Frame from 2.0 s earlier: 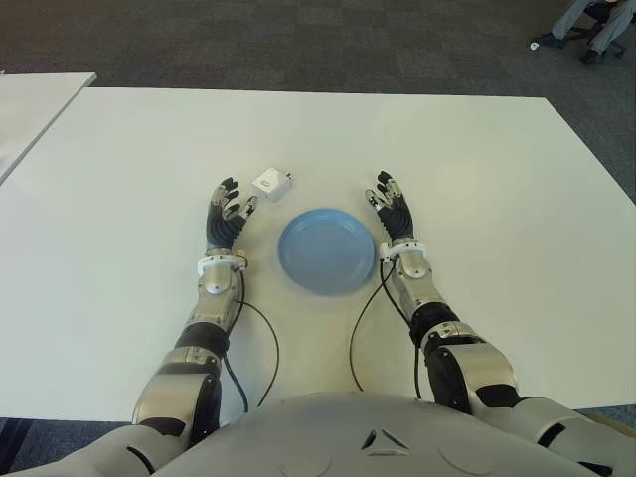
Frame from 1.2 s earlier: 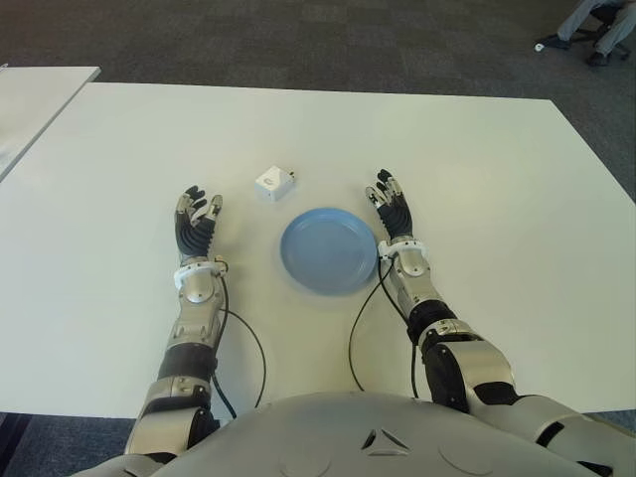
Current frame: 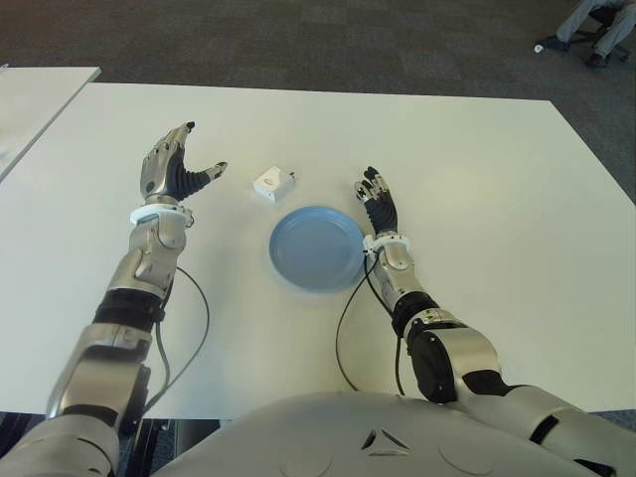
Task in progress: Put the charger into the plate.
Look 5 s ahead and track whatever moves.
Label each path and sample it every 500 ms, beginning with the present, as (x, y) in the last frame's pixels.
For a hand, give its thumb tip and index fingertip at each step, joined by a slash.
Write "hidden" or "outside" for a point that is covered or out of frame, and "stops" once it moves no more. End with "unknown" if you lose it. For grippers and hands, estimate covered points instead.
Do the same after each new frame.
white charger: (273, 184) (273, 184) (273, 184) (273, 184) (273, 184) (273, 184) (279, 188) (280, 191) (249, 204) (218, 217) (206, 222)
left robot hand: (225, 164)/(192, 124) (233, 178)/(218, 132) (241, 192)/(245, 140) (253, 203)/(264, 150) (268, 212)/(282, 170) (276, 216)/(291, 182) (279, 217)/(296, 185) (279, 218)/(296, 187) (251, 234)/(268, 196) (223, 251)/(241, 206) (205, 261)/(222, 211)
right robot hand: (357, 184)/(366, 172) (363, 185)/(371, 172) (368, 186)/(376, 173) (372, 189)/(379, 174) (377, 191)/(385, 176) (383, 193)/(392, 178) (388, 194)/(397, 179) stops

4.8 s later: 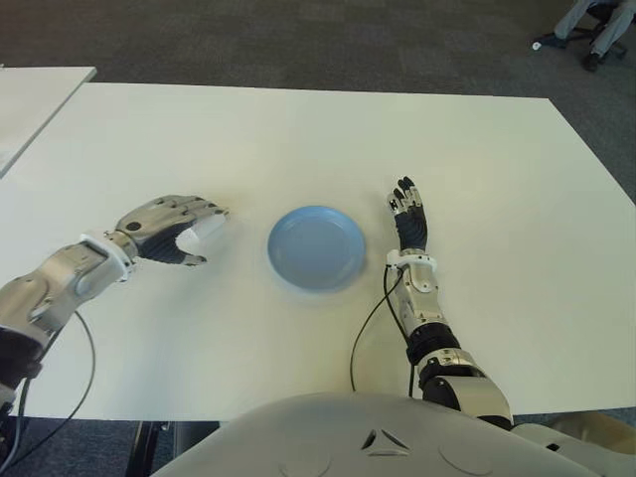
left robot hand: (205, 260)/(226, 212) (205, 263)/(218, 210) (207, 260)/(211, 205) (216, 240)/(207, 187) (225, 219)/(202, 169) (232, 212)/(202, 169) (237, 217)/(205, 182) (239, 227)/(210, 194) (238, 235)/(212, 199) (236, 237)/(211, 199) (232, 239)/(211, 200)

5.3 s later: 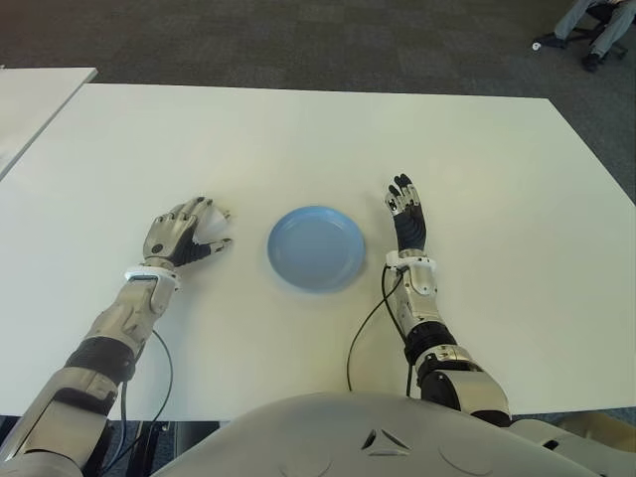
white charger: (206, 222) (205, 223) (204, 222) (204, 221) (205, 218) (210, 208) (241, 185) (265, 184) (285, 189) (305, 194) (311, 214)
left robot hand: (231, 241)/(211, 201) (225, 242)/(202, 199) (223, 238)/(197, 202) (222, 233)/(194, 205) (222, 226)/(193, 205) (232, 212)/(200, 192) (262, 194)/(230, 166) (284, 195)/(255, 163) (303, 203)/(277, 166) (322, 210)/(299, 170) (327, 229)/(307, 191)

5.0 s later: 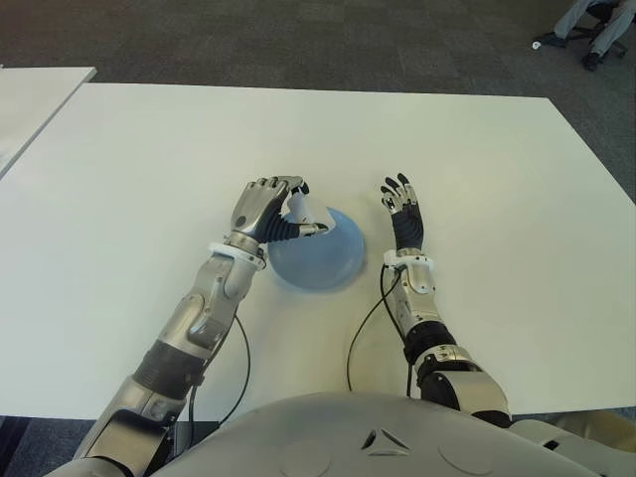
white charger: (311, 214) (310, 227) (311, 234) (308, 240) (304, 247) stops
left robot hand: (327, 229)/(307, 191) (328, 241)/(309, 204) (327, 249)/(313, 208) (327, 251)/(315, 200) (326, 252)/(316, 192) (318, 236)/(304, 167) (297, 195)/(273, 114) (269, 176)/(230, 110) (252, 185)/(213, 132) (248, 209)/(217, 168) (251, 225)/(226, 191)

